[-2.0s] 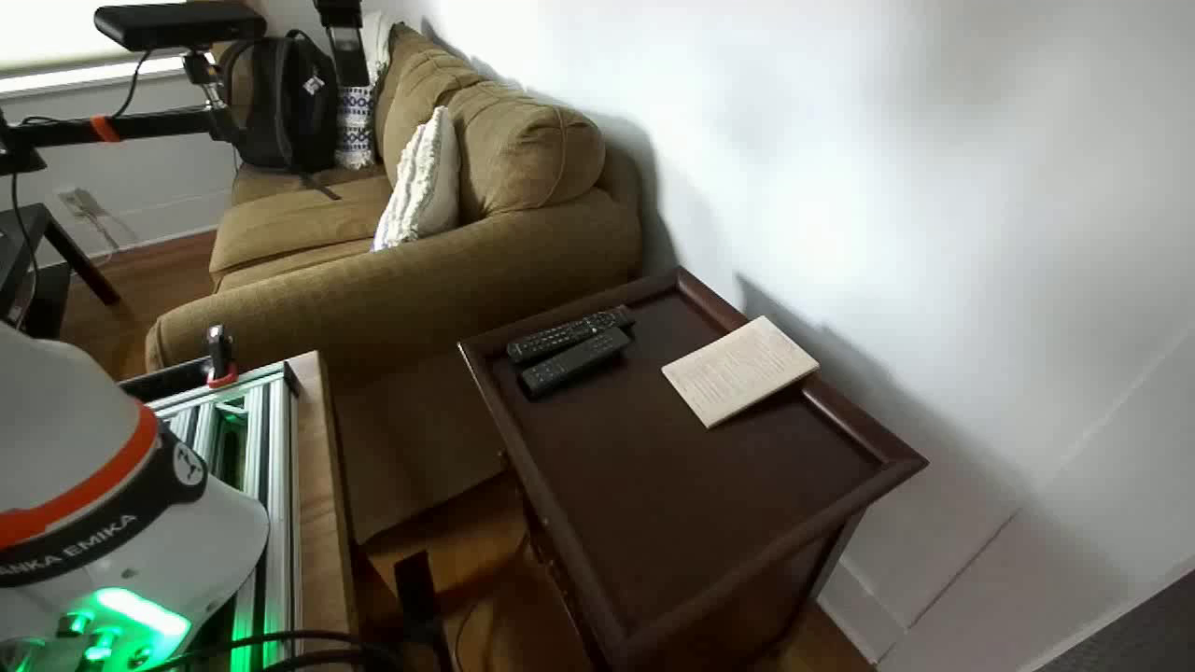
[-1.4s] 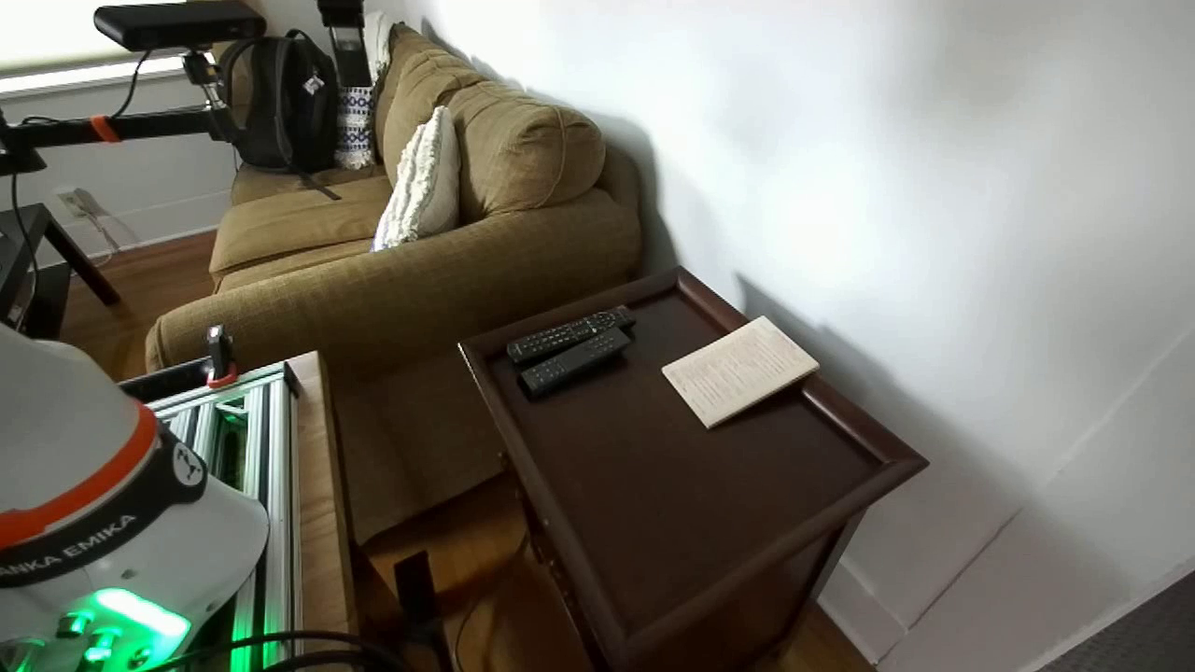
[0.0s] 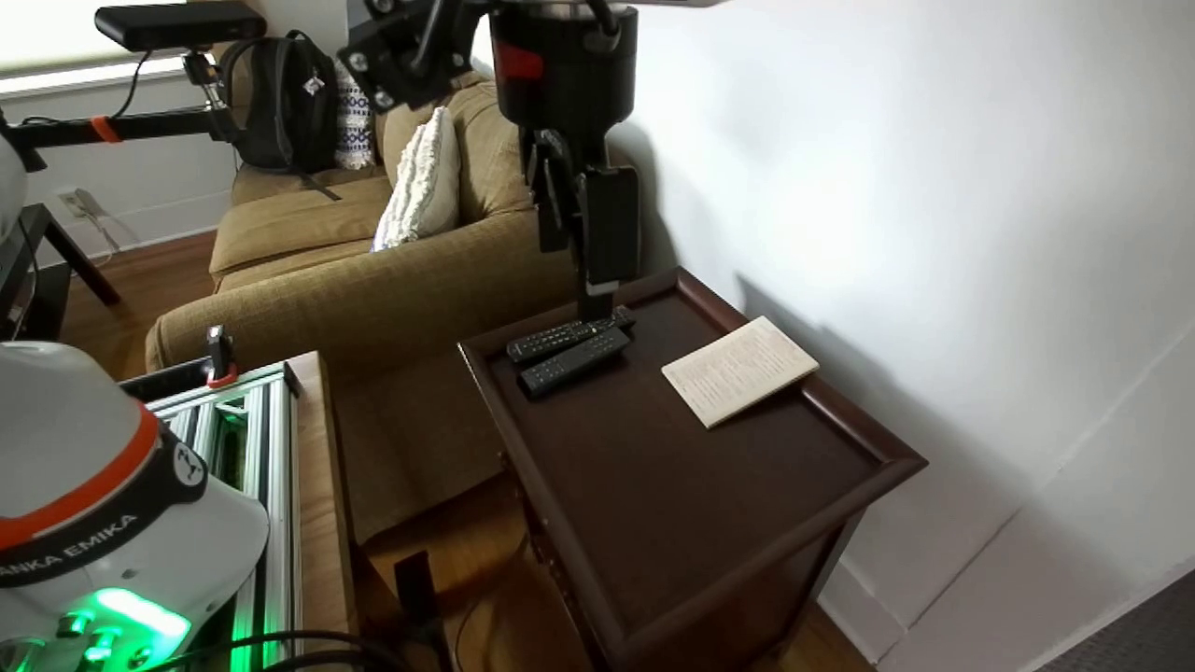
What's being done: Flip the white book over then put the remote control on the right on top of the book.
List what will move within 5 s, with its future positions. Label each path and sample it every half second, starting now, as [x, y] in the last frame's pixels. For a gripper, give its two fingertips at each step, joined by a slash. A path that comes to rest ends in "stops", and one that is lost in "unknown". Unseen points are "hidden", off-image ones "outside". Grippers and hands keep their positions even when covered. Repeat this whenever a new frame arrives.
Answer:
white book: [739, 370] [739, 370] [739, 370] [739, 370] [739, 370] [739, 370] [739, 370] [739, 370] [739, 369] [734, 362] [726, 349]
gripper: [596, 318]/[556, 256] [672, 367]/[627, 289] [758, 356]/[705, 291] [764, 366]/[719, 308] [762, 370]/[720, 313] [775, 397]/[735, 343] [771, 415]/[735, 362] [786, 407]/[749, 358] [779, 396]/[758, 369] [772, 382]/[769, 376] [770, 357]/[766, 352]

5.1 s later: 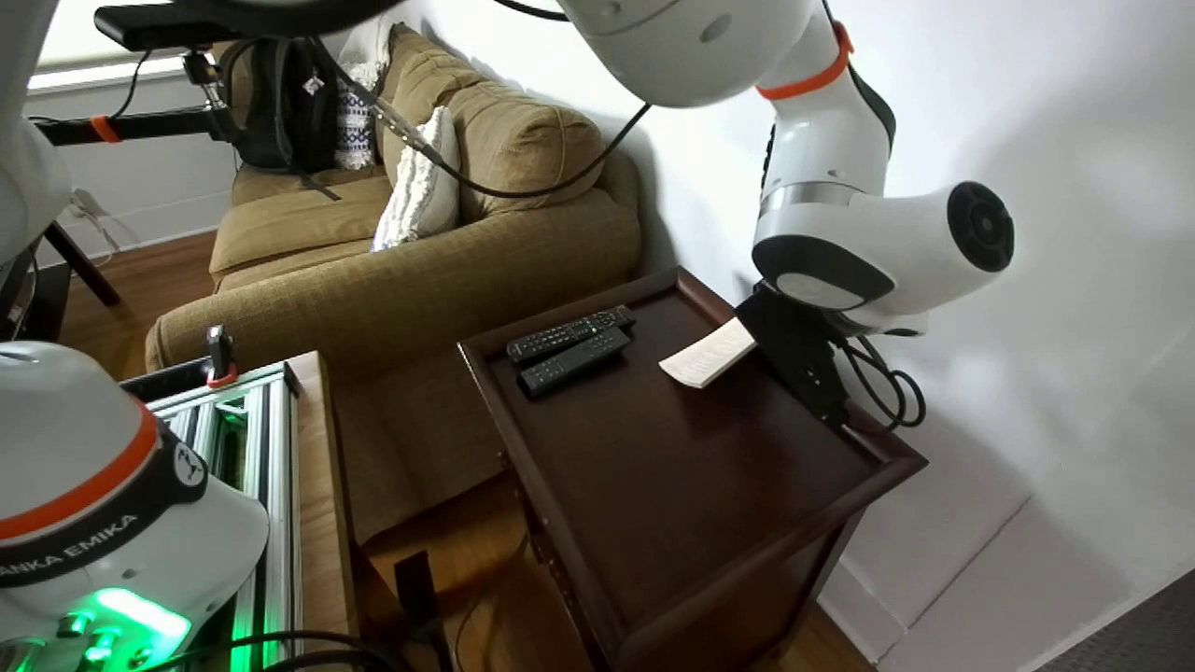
white book: [724, 345] [698, 335] [687, 343] [698, 367] [710, 390] [719, 409] [721, 415] stops
gripper: [764, 344]/[760, 338] [735, 313]/[730, 308] [723, 318]/[719, 313] [748, 363]/[743, 359] [735, 364]/[730, 362] [731, 368]/[726, 366] [725, 372]/[708, 361] [730, 354]/[691, 323] [669, 347]/[630, 309] [643, 359]/[604, 319] [628, 358]/[590, 319]

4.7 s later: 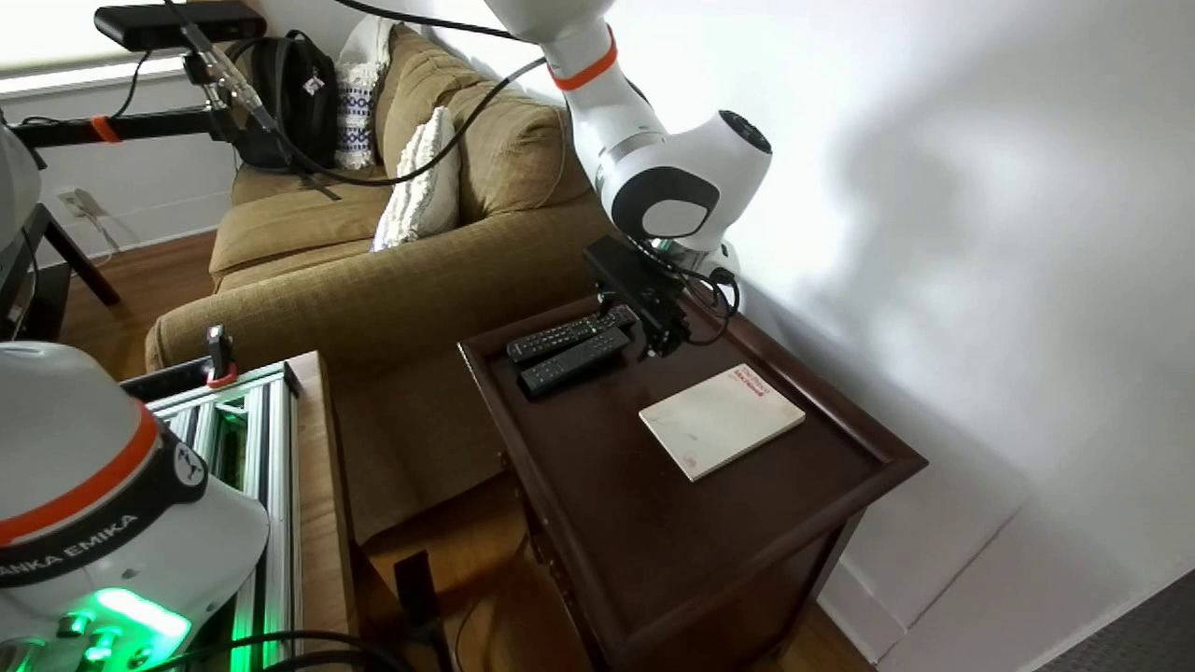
gripper: [641, 358]/[603, 318] [617, 363]/[579, 325] [604, 380]/[569, 342] [602, 384]/[568, 344] [598, 397]/[566, 355] [597, 399]/[565, 357] [592, 394]/[560, 353] [592, 394]/[560, 353] [601, 389]/[568, 350] [603, 382]/[579, 355] [604, 375]/[586, 355]

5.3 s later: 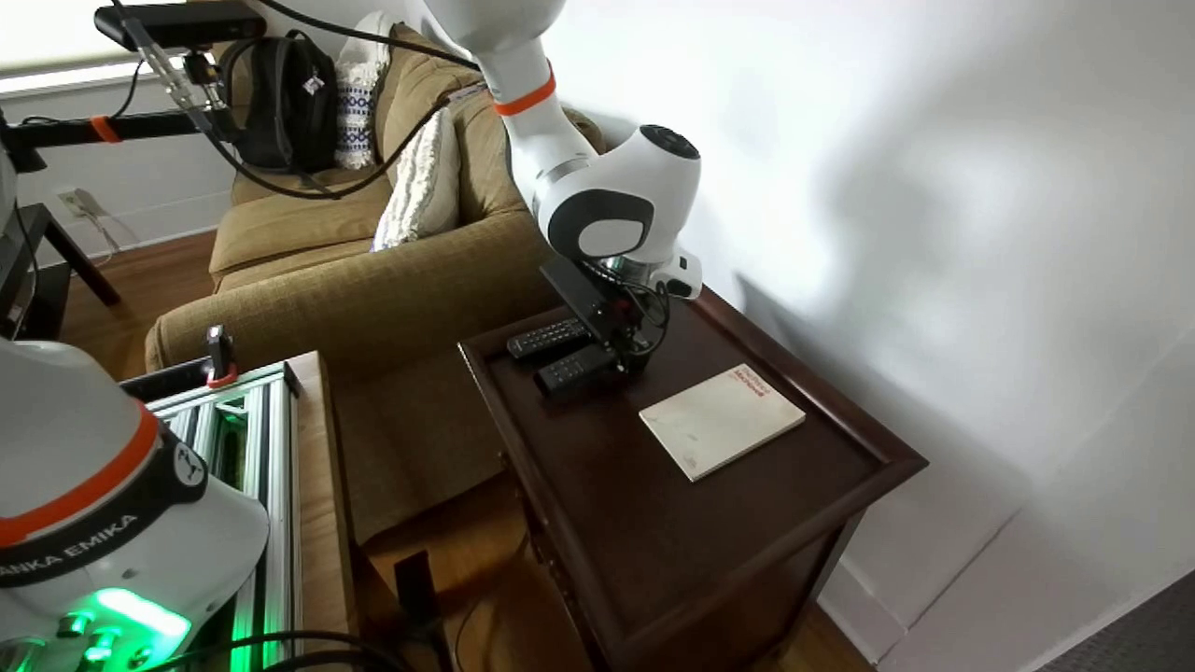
short black remote control: [592, 360] [619, 351] [625, 351] [667, 381] [691, 394] [699, 400] [710, 407] stops
gripper: [613, 371]/[595, 351] [647, 362]/[628, 340] [653, 362]/[634, 340] [708, 396]/[686, 373] [718, 403]/[696, 380] [731, 411]/[709, 388] [739, 418]/[717, 395] [751, 420]/[713, 382] [750, 389]/[708, 348] [743, 363]/[701, 324] [738, 341]/[701, 304]

